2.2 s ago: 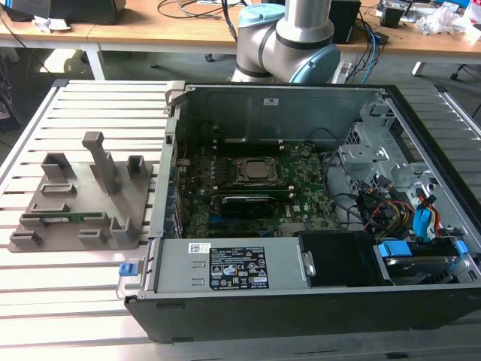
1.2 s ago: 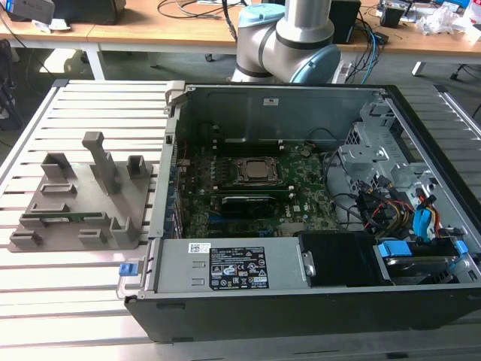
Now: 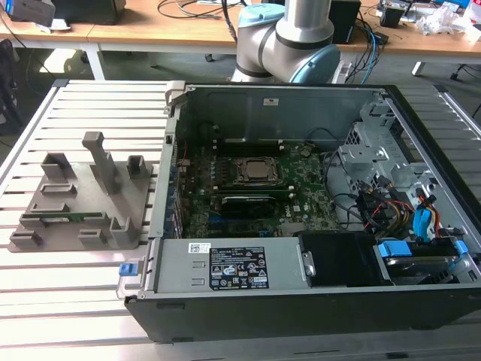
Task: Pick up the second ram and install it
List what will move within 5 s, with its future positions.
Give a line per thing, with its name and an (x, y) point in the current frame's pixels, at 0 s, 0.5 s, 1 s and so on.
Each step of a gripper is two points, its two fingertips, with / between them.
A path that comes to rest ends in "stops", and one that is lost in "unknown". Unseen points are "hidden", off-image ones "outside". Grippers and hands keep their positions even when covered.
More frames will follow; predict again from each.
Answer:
gripper: (21, 139)/(18, 146) (24, 139)/(21, 146) (25, 141)/(22, 148) (27, 144)/(24, 152) (29, 147)/(26, 154) (30, 149)/(27, 156) (32, 151)/(29, 158) (33, 153)/(30, 160) (34, 155)/(31, 162) (36, 157)/(33, 164) (37, 159)/(34, 166)

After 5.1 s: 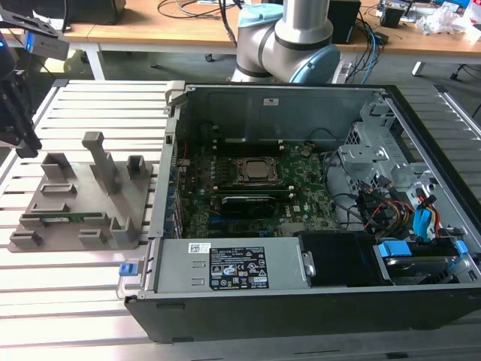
gripper: (37, 160)/(34, 167) (38, 162)/(36, 169) (40, 164)/(37, 171) (41, 166)/(39, 173) (43, 169)/(40, 176) (44, 171)/(42, 178) (46, 174)/(44, 180) (48, 176)/(45, 183) (49, 178)/(47, 185) (51, 180)/(48, 187) (52, 183)/(50, 190)

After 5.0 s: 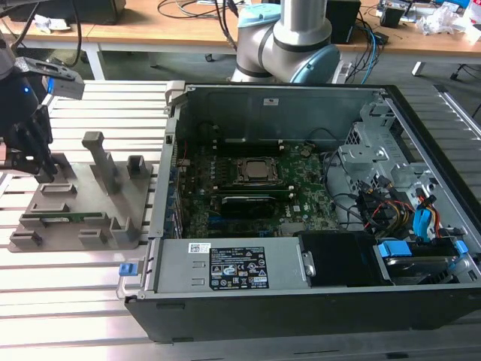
gripper: (52, 183)/(50, 190) (54, 185)/(51, 192) (55, 188)/(53, 194) (56, 189)/(54, 196) (58, 192)/(56, 198) (59, 193)/(57, 200) (61, 196)/(58, 202) (62, 200)/(60, 207) (62, 209)/(60, 216) (65, 215)/(63, 222) (67, 219)/(65, 226)

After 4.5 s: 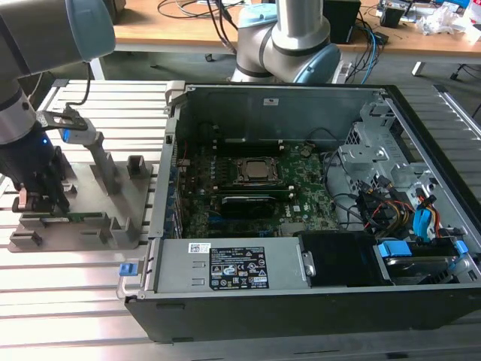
gripper: (65, 215)/(63, 222) (67, 219)/(65, 226) (68, 222)/(67, 229) (68, 224)/(67, 226) (68, 224)/(67, 226) (68, 225)/(67, 227) (68, 225)/(67, 227) (68, 225)/(67, 227) (67, 224)/(67, 226) (66, 222)/(65, 224) (65, 221)/(64, 223)

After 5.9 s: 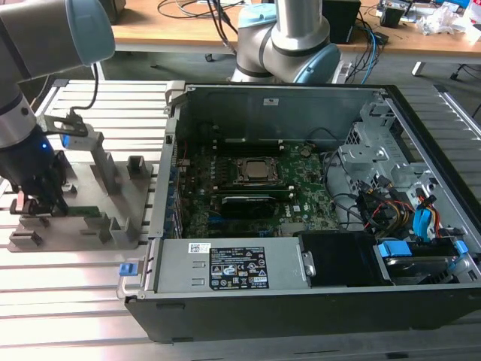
green RAM stick: (58, 212) (57, 211) (56, 209) (55, 206) (53, 202) (51, 199) (47, 195) (44, 190) (41, 185) (38, 180) (35, 174)
gripper: (63, 219)/(63, 221) (63, 218)/(62, 220) (61, 216)/(61, 218) (60, 214)/(59, 216) (57, 210)/(57, 213) (55, 207)/(54, 209) (52, 202)/(51, 205) (49, 198)/(48, 200) (46, 194)/(45, 196) (42, 189)/(41, 191) (40, 185)/(39, 187)

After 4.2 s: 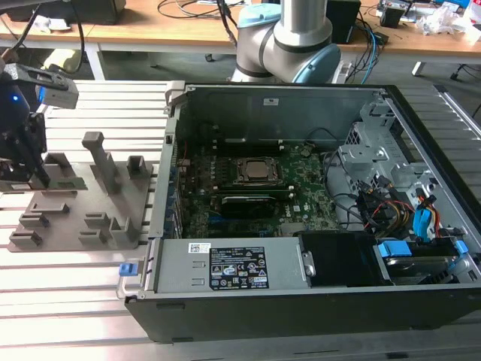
green RAM stick: (41, 184) (37, 178) (33, 172) (29, 166) (25, 160) (21, 156) (17, 151) (12, 144) (12, 136) (13, 128) (15, 120)
gripper: (45, 192)/(44, 194) (42, 188)/(41, 190) (38, 182)/(37, 184) (34, 176)/(33, 178) (30, 171)/(29, 173) (28, 167)/(26, 169) (25, 163)/(24, 165) (20, 156)/(19, 158) (10, 140)/(8, 142) outside (2, 124)/(0, 126)

